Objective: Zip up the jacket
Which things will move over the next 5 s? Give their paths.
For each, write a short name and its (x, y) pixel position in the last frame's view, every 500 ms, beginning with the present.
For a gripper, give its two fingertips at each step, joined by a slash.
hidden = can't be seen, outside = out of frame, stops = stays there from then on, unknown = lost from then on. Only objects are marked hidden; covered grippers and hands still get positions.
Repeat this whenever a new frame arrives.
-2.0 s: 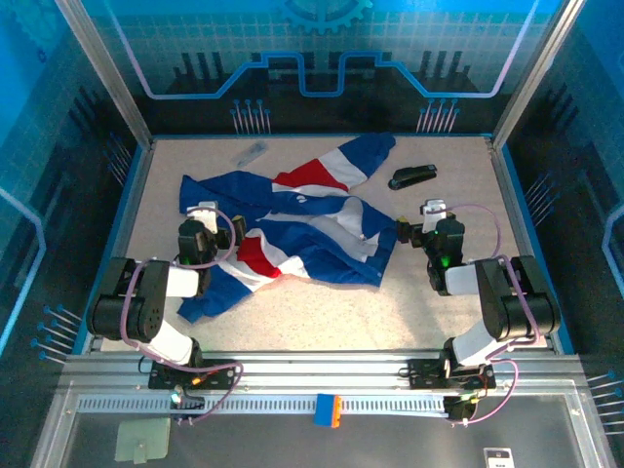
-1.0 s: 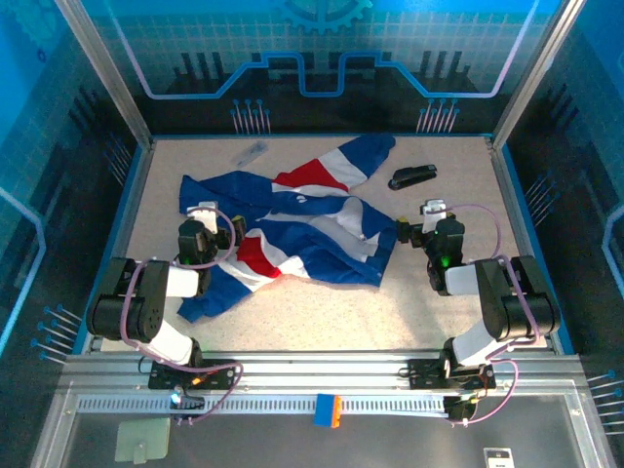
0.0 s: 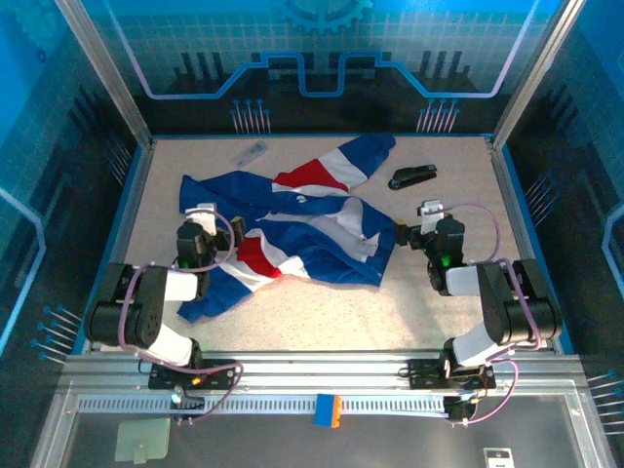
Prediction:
blue, red and white hooded jacket: (293, 227) (293, 227) (293, 227) (274, 232) (257, 238) (245, 243) (265, 243) (318, 240) (346, 234) (359, 231) (336, 236)
small clear plastic case: (250, 154) (250, 154) (250, 154) (250, 154) (250, 154) (250, 154) (253, 153) (264, 146) stops
robot's left gripper: (204, 218)/(236, 218) (206, 219)/(231, 215) (285, 271)/(295, 270) (233, 267)/(245, 258) (217, 269)/(231, 258) (225, 282)/(242, 270) (236, 276)/(253, 266) (289, 264)/(307, 259) (330, 255)/(349, 253) (339, 254)/(358, 253) (294, 261)/(313, 257)
robot's right gripper: (401, 220)/(433, 214) (388, 188)/(418, 181) (367, 212)/(382, 210) (317, 262)/(329, 257) (274, 258)/(290, 246) (305, 199)/(322, 189) (341, 229)/(356, 226) (393, 239)/(409, 243) (411, 235)/(427, 242) (413, 255)/(431, 261) (366, 295)/(378, 295)

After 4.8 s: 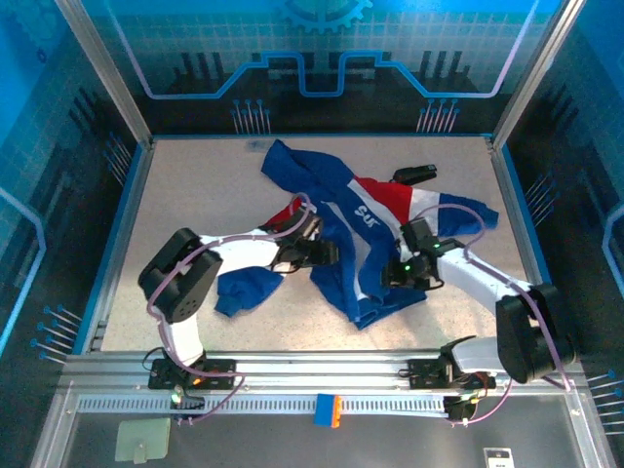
blue, red and white hooded jacket: (353, 233) (311, 241) (316, 241) (321, 241) (331, 240) (321, 236) stops
robot's left gripper: (313, 260)/(332, 258) (266, 244)/(285, 236) (269, 272)/(287, 266) (283, 266)/(301, 260) (291, 262)/(308, 257) (281, 268)/(300, 263) (271, 278)/(286, 274) (280, 308)/(293, 305) (287, 314)/(298, 311) (293, 310)/(293, 310) (308, 295)/(308, 295)
robot's right gripper: (386, 280)/(400, 282) (325, 304)/(339, 301) (320, 244)/(341, 240) (348, 244)/(358, 242) (363, 248)/(373, 248) (351, 233)/(366, 233) (339, 232)/(353, 230) (321, 282)/(331, 280) (322, 287)/(329, 286) (324, 290)/(331, 289) (341, 256)/(353, 256)

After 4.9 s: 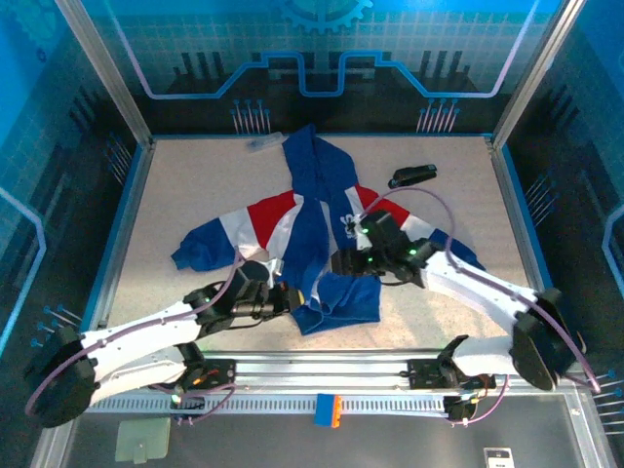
robot's left gripper: (302, 300)/(302, 300) (320, 284)/(320, 284) (323, 283)/(323, 282) (304, 281)/(314, 278) (300, 272)/(308, 270) (317, 270)/(321, 268) (315, 271)/(320, 269) (306, 273)/(313, 269) (314, 272)/(317, 269) stops
robot's right gripper: (333, 264)/(346, 264) (334, 276)/(343, 278) (324, 274)/(330, 277) (320, 265)/(320, 265) (322, 258)/(322, 258) (321, 258)/(321, 258) (319, 258)/(319, 259) stops

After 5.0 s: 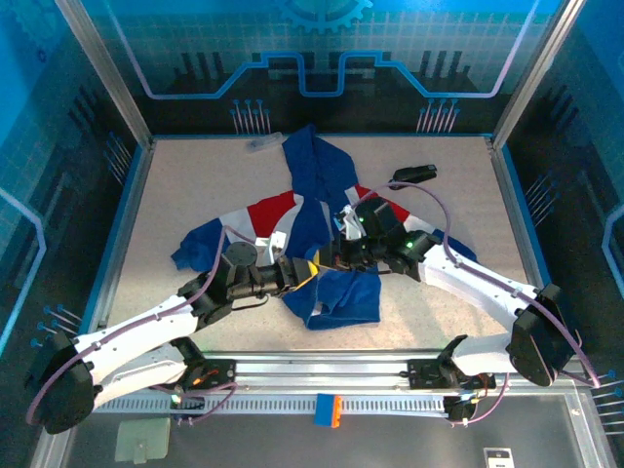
robot's left gripper: (314, 272)/(317, 270) (313, 275)/(313, 275) (301, 287)/(301, 287) (288, 290)/(288, 290) (286, 295)/(286, 295) (303, 285)/(303, 285) (326, 289)/(326, 289) (346, 289)/(346, 289) (358, 291)/(358, 291) (356, 291)/(357, 291) (353, 285)/(353, 285)
robot's right gripper: (316, 261)/(317, 261) (315, 262)/(320, 263) (332, 276)/(343, 279) (323, 300)/(341, 304) (334, 292)/(335, 292) (382, 303)/(390, 304) (378, 291)/(391, 294) (369, 290)/(381, 294) (365, 291)/(377, 295) (371, 284)/(373, 285) (373, 288)/(383, 291)

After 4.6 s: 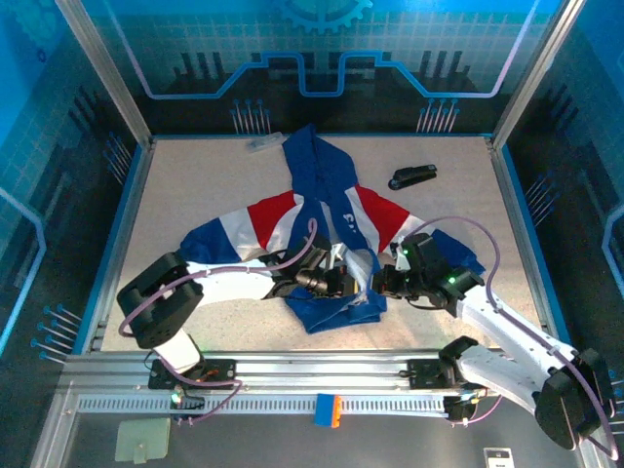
robot's left gripper: (356, 290)/(356, 290) (355, 289)/(355, 289) (361, 296)/(361, 296) (361, 295)/(361, 295) (362, 295)/(362, 295) (342, 271)/(342, 271) (314, 268)/(314, 268) (303, 270)/(303, 270) (313, 266)/(313, 266) (327, 278)/(327, 278) (313, 266)/(313, 266)
robot's right gripper: (373, 283)/(373, 284) (374, 291)/(387, 294) (373, 297)/(386, 300) (371, 295)/(381, 298) (373, 295)/(375, 295) (371, 278)/(372, 278) (359, 267)/(360, 267) (341, 264)/(341, 264) (336, 268)/(336, 268) (336, 259)/(336, 259) (334, 260)/(334, 260)

